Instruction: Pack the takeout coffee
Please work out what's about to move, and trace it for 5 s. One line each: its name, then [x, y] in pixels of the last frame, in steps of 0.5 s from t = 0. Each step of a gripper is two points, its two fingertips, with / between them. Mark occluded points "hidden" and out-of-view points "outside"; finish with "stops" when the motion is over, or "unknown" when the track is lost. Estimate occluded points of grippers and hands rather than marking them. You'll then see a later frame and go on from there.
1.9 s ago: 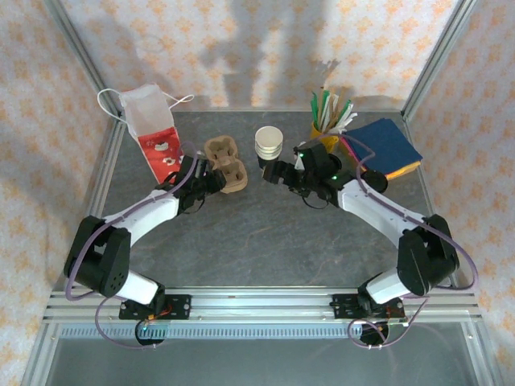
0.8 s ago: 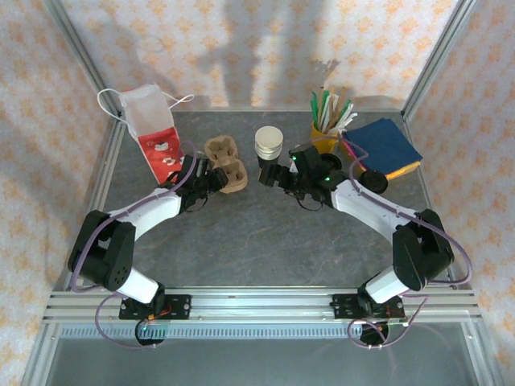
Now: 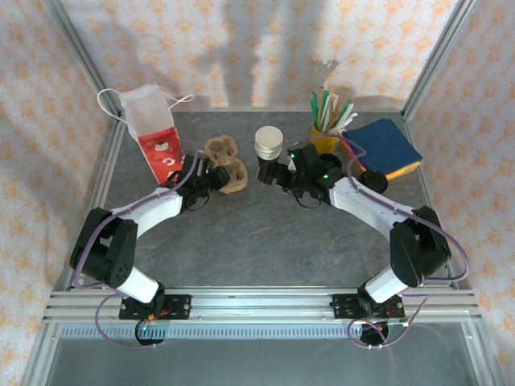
robot's left gripper: [216, 181]/[225, 175] [220, 179]/[228, 173] [227, 172]/[232, 166] [214, 175]/[223, 167] [219, 176]/[224, 173] [217, 176]/[219, 175] [213, 181]/[215, 180] stops
robot's right gripper: [261, 176]/[282, 184] [261, 176]/[282, 185] [261, 176]/[282, 185] [260, 177]/[280, 186] [258, 179]/[277, 187] [243, 173]/[260, 181] [234, 176]/[249, 185] [232, 179]/[246, 188] [231, 177]/[245, 186] stops

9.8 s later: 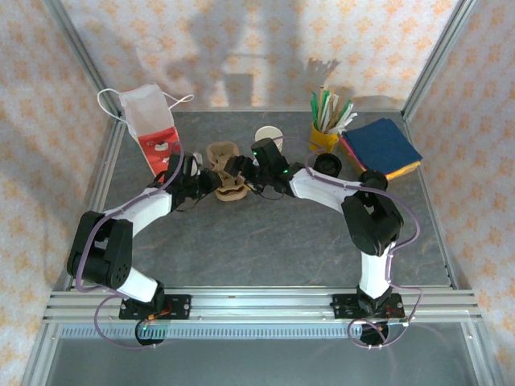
brown pulp cup carrier: [226, 168] [225, 163] [225, 156] [235, 158] [249, 174] [251, 176] [252, 178] [253, 179] [253, 179] [253, 180] [254, 186]
robot's left gripper: [217, 183]/[221, 181] [217, 179]/[219, 178] [212, 170]/[213, 170] [218, 173]/[218, 173] [229, 182]/[230, 182] [232, 184]/[233, 184] [233, 186]/[233, 186] [232, 185]/[233, 186] [213, 171]/[222, 172] [125, 133]/[139, 123] [116, 127]/[130, 118]
robot's right gripper: [226, 171]/[241, 182] [227, 170]/[243, 181] [234, 142]/[254, 144] [240, 154]/[261, 142] [247, 172]/[266, 154] [249, 178]/[266, 160] [252, 183]/[265, 168] [252, 182]/[262, 171] [256, 181]/[264, 171] [256, 183]/[265, 174] [257, 190]/[266, 181]

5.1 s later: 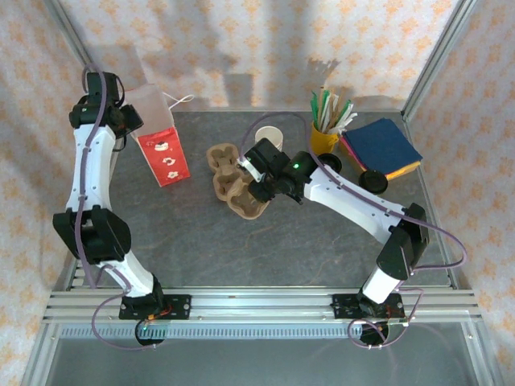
red and white paper bag: [154, 135] [154, 135] [155, 160] [175, 184] [196, 207] [250, 219] [266, 201] [263, 198] [261, 205] [262, 211] [262, 211]
brown pulp cup carrier: [254, 187] [254, 187] [257, 189] [267, 189] [276, 190] [287, 181] [289, 180] [275, 180] [265, 178] [262, 183] [263, 193]
robot's left gripper: [118, 129]/[132, 121] [128, 131]/[131, 129] [134, 154]/[135, 153] [163, 186]/[163, 185] [173, 206]/[174, 206] [222, 212]/[222, 212] [250, 193]/[251, 193] [244, 184]/[244, 184] [239, 191]/[239, 191] [236, 196]/[236, 196] [236, 196]/[237, 196]
robot's right gripper: [257, 190]/[265, 181] [256, 190]/[265, 181] [259, 192]/[267, 184] [267, 190]/[276, 182] [278, 191]/[288, 183] [288, 177]/[299, 170] [288, 178]/[299, 171] [268, 185]/[280, 177] [265, 178]/[276, 169] [263, 188]/[272, 179] [263, 195]/[272, 186]

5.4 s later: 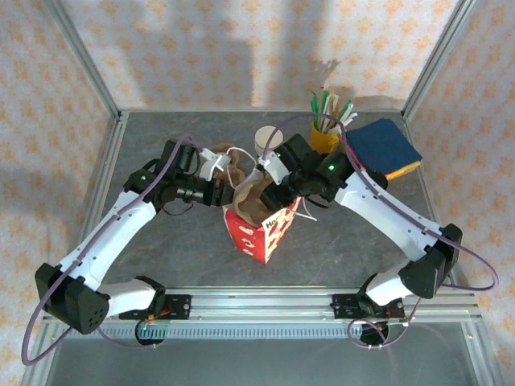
red and white paper bag: [262, 212] [261, 214] [261, 214] [258, 211] [257, 211] [257, 211] [257, 210] [257, 207] [257, 203] stops
brown pulp cup carrier: [263, 198] [262, 203] [261, 207] [260, 209] [260, 209] [259, 210] stops
robot's left gripper: [237, 197]/[237, 197] [237, 196]/[238, 196] [238, 195]/[238, 195] [236, 193]/[237, 193] [235, 192]/[235, 192] [235, 191]/[236, 191] [235, 191]/[236, 191] [236, 191]/[236, 191] [228, 185]/[239, 188] [200, 154]/[221, 159] [193, 149]/[215, 154]
robot's right gripper: [266, 199]/[275, 191] [267, 205]/[276, 197] [265, 208]/[274, 200] [264, 214]/[273, 207] [264, 217]/[273, 209] [262, 218]/[273, 209] [257, 215]/[274, 201] [251, 198]/[269, 185] [273, 161]/[295, 163] [282, 165]/[301, 175] [285, 175]/[295, 180]

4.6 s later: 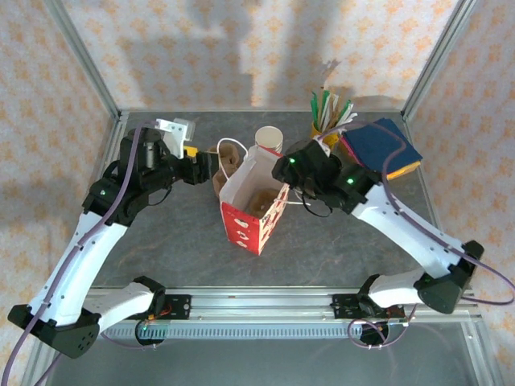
red and white paper bag: [256, 200] [256, 200] [257, 203] [256, 215] [255, 221] [248, 208] [244, 200] [246, 200] [253, 201] [259, 201] [260, 201]
brown pulp cup carrier: [257, 213] [257, 213] [262, 209] [256, 215] [250, 218] [245, 212] [243, 207] [247, 206] [253, 208] [258, 210] [259, 213]
robot's left gripper: [196, 150]/[217, 156] [192, 148]/[215, 153] [183, 135]/[207, 140] [176, 130]/[201, 135] [181, 131]/[206, 136] [218, 128]/[235, 131] [256, 166]/[268, 169] [247, 151]/[258, 154] [265, 176]/[273, 178] [263, 203]/[268, 205] [266, 216]/[270, 218]
robot's right gripper: [280, 169]/[298, 178] [286, 175]/[293, 178] [283, 175]/[283, 175] [278, 191]/[278, 191] [273, 185]/[273, 185] [276, 170]/[276, 170] [274, 170]/[274, 170] [281, 166]/[281, 166] [290, 175]/[290, 175] [293, 176]/[293, 176] [294, 176]/[294, 176]

